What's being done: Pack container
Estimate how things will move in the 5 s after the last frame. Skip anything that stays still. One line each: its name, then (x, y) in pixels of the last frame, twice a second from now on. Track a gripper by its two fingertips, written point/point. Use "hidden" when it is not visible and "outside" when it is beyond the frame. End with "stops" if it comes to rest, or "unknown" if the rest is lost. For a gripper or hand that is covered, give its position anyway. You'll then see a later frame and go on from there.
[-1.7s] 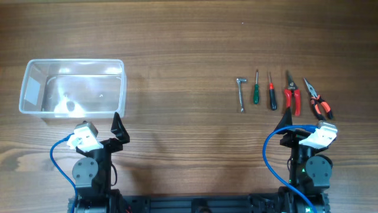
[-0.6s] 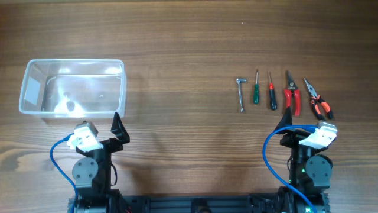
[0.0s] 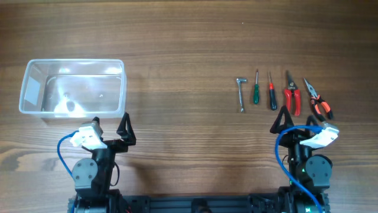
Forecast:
clear plastic container: (73, 88) (73, 88) (73, 88) (73, 88) (73, 88) (73, 88) (75, 88) (82, 89) (101, 89) (154, 84) (171, 82)
robot's left gripper: (98, 117)/(126, 114) (79, 94)/(109, 83) (82, 50)/(114, 40) (99, 59)/(129, 51) (120, 88)/(146, 87) (121, 86)/(144, 87) (128, 81)/(137, 82) (130, 81)/(131, 81) (152, 84)/(153, 84) (210, 75)/(210, 75) (223, 72)/(223, 72)
robot's right gripper: (283, 106)/(307, 116) (273, 99)/(296, 106) (278, 60)/(309, 69) (317, 62)/(346, 79) (318, 62)/(347, 80) (321, 64)/(350, 81) (322, 66)/(352, 84) stops

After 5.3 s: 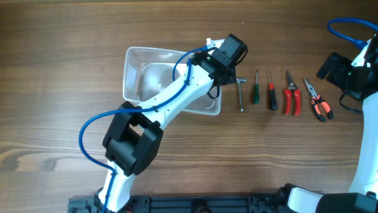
robot's left gripper: (223, 74)/(223, 74) (219, 79)/(226, 78) (227, 77)/(231, 77) (222, 78)/(232, 75) (213, 66)/(227, 60) (137, 39)/(167, 25) (57, 49)/(82, 26) (50, 52)/(73, 27) stops
robot's right gripper: (323, 68)/(354, 86) (320, 71)/(350, 88) (319, 71)/(349, 88) (319, 71)/(349, 88) (319, 70)/(349, 88) (328, 58)/(360, 71) (315, 88)/(341, 91) (307, 103)/(329, 104) (304, 106)/(322, 106) (307, 108)/(323, 109) (307, 108)/(318, 110)

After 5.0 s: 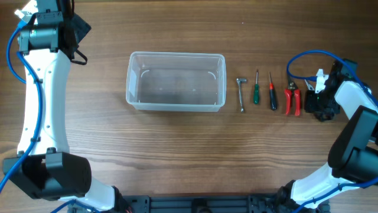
orange and black needle-nose pliers: (319, 101) (319, 102) (300, 91) (214, 64) (168, 64) (159, 69) (160, 68) (164, 75) stops
robot's right gripper: (307, 108)/(318, 110) (311, 108)/(313, 109) (309, 86)/(311, 86) (219, 48)/(221, 47) (170, 77)/(170, 75) (165, 73)/(165, 71) (168, 73)/(168, 71) (169, 77)/(171, 67) (196, 46)/(210, 31) (320, 55)/(349, 63) (298, 94)/(318, 97)

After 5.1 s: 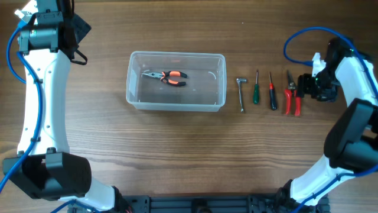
red-handled cutters: (292, 94) (292, 94) (292, 94) (292, 94) (292, 92) (296, 86) (266, 84) (234, 81) (202, 79) stops
robot's right gripper: (297, 96)/(316, 99) (288, 98)/(304, 100) (281, 93)/(295, 95) (279, 103)/(291, 105) (285, 101)/(286, 101) (289, 96)/(290, 97) (239, 44)/(241, 43) (192, 75)/(193, 73) (206, 83)/(206, 82) (203, 88)/(208, 72) (231, 44)/(254, 29)

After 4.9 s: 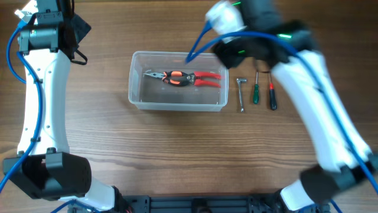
red and black screwdriver: (272, 93) (272, 93) (272, 93) (274, 93) (279, 75) (246, 34) (164, 76) (164, 91) (165, 93) stops
robot's right gripper: (216, 52)/(234, 35) (267, 75)/(290, 77) (271, 97)/(288, 101) (269, 106)/(277, 107) (272, 102)/(276, 103) (224, 43)/(229, 39) (177, 83)/(177, 78) (176, 93)/(176, 88) (175, 91)/(175, 79) (204, 53)/(218, 35) (266, 74)/(283, 77)

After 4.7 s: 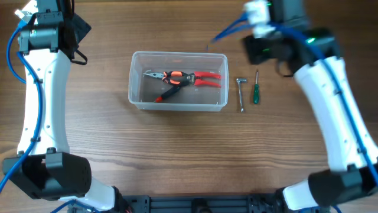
green screwdriver: (256, 89) (256, 89) (258, 89) (260, 89) (266, 47) hidden (189, 95) (189, 93) stops
robot's right gripper: (248, 48)/(268, 40) (259, 87)/(275, 91) (256, 96)/(265, 98) (259, 98)/(262, 99) (261, 58)/(264, 58) (197, 72)/(199, 69) (198, 101)/(198, 98) (197, 94)/(200, 82) (233, 46)/(252, 35) (244, 87)/(258, 88) (241, 90)/(253, 92)

